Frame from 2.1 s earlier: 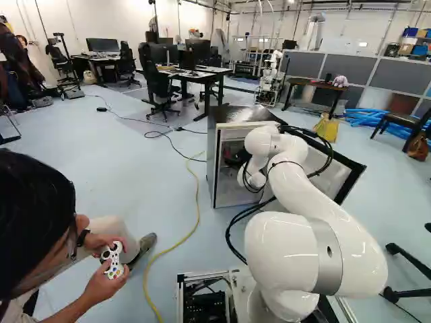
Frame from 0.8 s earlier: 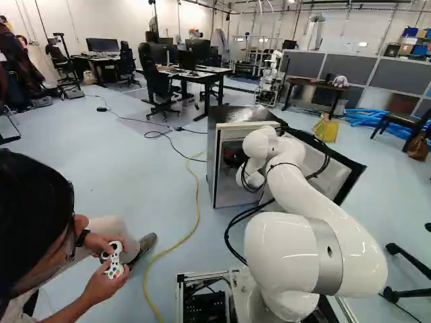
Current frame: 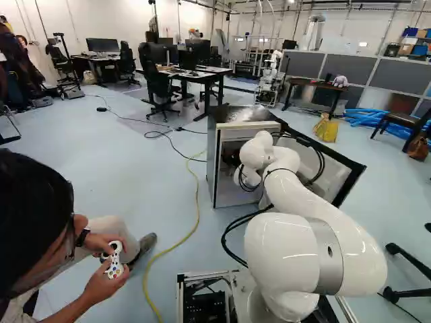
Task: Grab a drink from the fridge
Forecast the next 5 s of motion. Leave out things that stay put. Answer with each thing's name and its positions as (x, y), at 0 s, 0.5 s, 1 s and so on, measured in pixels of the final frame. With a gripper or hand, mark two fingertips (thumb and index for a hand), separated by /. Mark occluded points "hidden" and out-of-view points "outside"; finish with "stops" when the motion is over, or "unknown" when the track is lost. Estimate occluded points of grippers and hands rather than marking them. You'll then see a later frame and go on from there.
red soda can: (230, 154) (230, 154) (230, 154) (230, 154) (231, 154) (232, 154) (234, 154) (238, 153) (242, 153) (247, 152) (250, 151)
hand on the left: (112, 253)/(125, 250) (111, 253)/(125, 250) (109, 255)/(125, 250) (107, 256)/(125, 250) (106, 257)/(125, 250) (103, 259)/(123, 249) (90, 259)/(112, 249) (76, 257)/(99, 248) (64, 256)/(90, 247) (52, 254)/(80, 245) (40, 257)/(67, 249)
hand on the right: (110, 258)/(126, 266) (112, 271)/(126, 266) (111, 269)/(126, 266) (112, 268)/(126, 266) (112, 267)/(126, 266) (110, 264)/(124, 266) (97, 263)/(112, 267) (82, 262)/(98, 267) (69, 261)/(87, 266) (56, 260)/(76, 265) (40, 267)/(63, 269)
robot's right gripper: (221, 153)/(231, 149) (222, 152)/(230, 149) (223, 151)/(228, 149) (223, 151)/(228, 149) (224, 153)/(229, 151) (225, 153)/(231, 151) (227, 152)/(233, 151) (231, 152)/(237, 151) (240, 155)/(247, 155) (247, 157)/(255, 157) (250, 156)/(258, 156)

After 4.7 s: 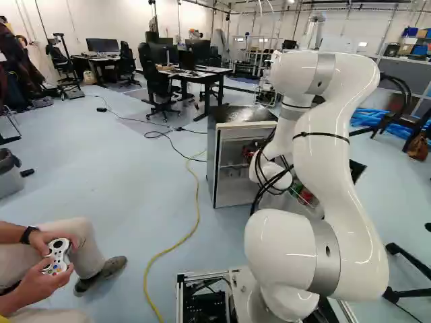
red soda can: (249, 152) (251, 150) (253, 148) (256, 146) (256, 142) (257, 139) (257, 135) (258, 130) (258, 124) (257, 118) (255, 115)
hand on the left: (47, 254)/(76, 245) (35, 260)/(62, 252) (22, 265)/(47, 259) (10, 271)/(32, 266) (9, 271)/(32, 266) (10, 271)/(32, 266) (11, 271)/(32, 265) stops
hand on the right: (51, 260)/(71, 265) (34, 271)/(57, 272) (17, 283)/(42, 279) (0, 294)/(28, 287) stops
robot's right gripper: (249, 157)/(256, 157) (250, 154)/(258, 154) (251, 148)/(259, 148) (252, 143)/(260, 143) (252, 139)/(261, 139) (253, 137)/(262, 137) (254, 133)/(263, 133) (255, 128)/(263, 128) (255, 122)/(263, 122) (254, 115)/(263, 114) (252, 112)/(260, 111)

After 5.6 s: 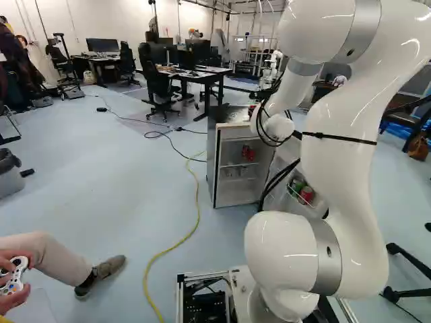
hand on the left: (13, 269)/(32, 264) (13, 269)/(32, 264) (11, 269)/(32, 264) (9, 270)/(32, 264) (6, 273)/(31, 264) (4, 275)/(31, 264) stops
hand on the right: (0, 293)/(28, 285) (0, 293)/(28, 284) (0, 293)/(28, 284) (0, 292)/(28, 284) (2, 289)/(27, 285) (3, 286)/(27, 286) stops
robot's right gripper: (250, 109)/(258, 109) (248, 107)/(256, 107) (246, 108)/(254, 107) (246, 110)/(253, 109) (242, 111)/(259, 109) (244, 114)/(266, 112) (259, 118)/(283, 120) (273, 119)/(299, 123) (286, 117)/(313, 122) (298, 119)/(326, 126) (308, 121)/(336, 130)

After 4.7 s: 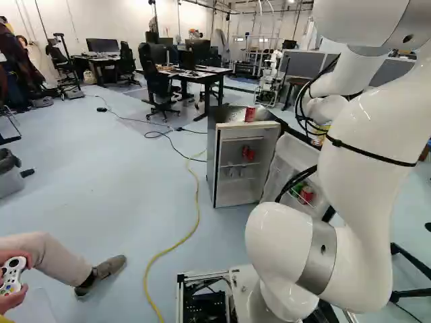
robot's right gripper: (302, 120)/(331, 128) (310, 123)/(339, 133) (316, 128)/(343, 139) (321, 128)/(348, 140) (323, 132)/(350, 144) (325, 136)/(351, 148) (323, 141)/(349, 154) (319, 145)/(345, 159) stops

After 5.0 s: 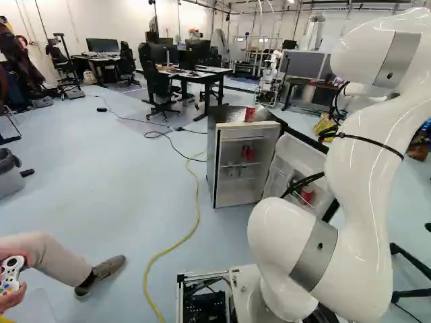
black fridge door with white lining: (307, 181) (306, 181) (304, 182) (299, 183) (292, 184) (283, 184) (274, 185) (267, 184) (261, 184) stops
hand on the right: (0, 285)/(24, 283) (0, 285)/(24, 283) (0, 285)/(25, 283) (1, 281)/(25, 283) (2, 278)/(25, 283) (2, 277)/(25, 283) (3, 277)/(25, 283) (4, 276)/(25, 283) stops
robot's right gripper: (320, 146)/(347, 160) (322, 144)/(350, 158) (322, 146)/(350, 161) (319, 150)/(349, 166) (313, 155)/(343, 171) (306, 158)/(336, 175) (297, 159)/(327, 176) (298, 160)/(330, 175) (298, 165)/(330, 179) (294, 170)/(325, 183) (288, 170)/(320, 182)

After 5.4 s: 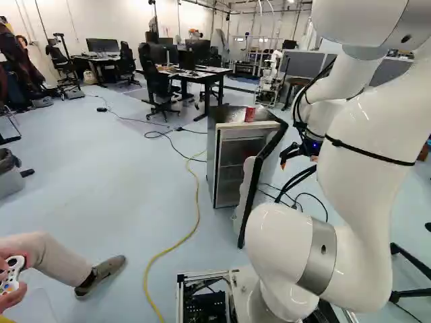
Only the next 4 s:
black fridge door with white lining: (258, 182) (258, 182) (258, 182) (257, 182) (255, 181) (253, 180) (251, 179) (251, 177) (250, 175)
robot's right gripper: (284, 170)/(315, 180) (280, 167)/(311, 174) (276, 163)/(306, 167) (272, 159)/(300, 161) (267, 156)/(295, 155) (262, 154)/(288, 152) (257, 152)/(282, 149) (251, 150)/(276, 147) (246, 147)/(270, 144)

